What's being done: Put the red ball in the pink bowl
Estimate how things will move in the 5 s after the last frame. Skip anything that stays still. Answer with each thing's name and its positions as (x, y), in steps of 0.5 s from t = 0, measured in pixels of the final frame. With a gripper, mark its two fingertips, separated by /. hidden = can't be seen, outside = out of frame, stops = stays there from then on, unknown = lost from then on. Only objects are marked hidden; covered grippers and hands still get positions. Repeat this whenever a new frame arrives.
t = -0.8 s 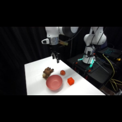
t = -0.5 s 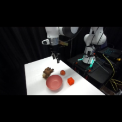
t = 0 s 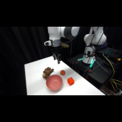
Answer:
red ball: (63, 73) (63, 73) (63, 73) (63, 73) (63, 73) (63, 73) (63, 71) (62, 68) (58, 68) (53, 73) (53, 76)
gripper: (55, 60)/(59, 64) (60, 62)/(63, 66) (62, 65)/(65, 69) (63, 70)/(66, 74) (63, 72)/(65, 76) (63, 74)/(63, 75) (63, 72)/(64, 72) (62, 68)/(63, 69) (58, 69)/(59, 69) (53, 73)/(54, 74) (52, 77)/(52, 78)

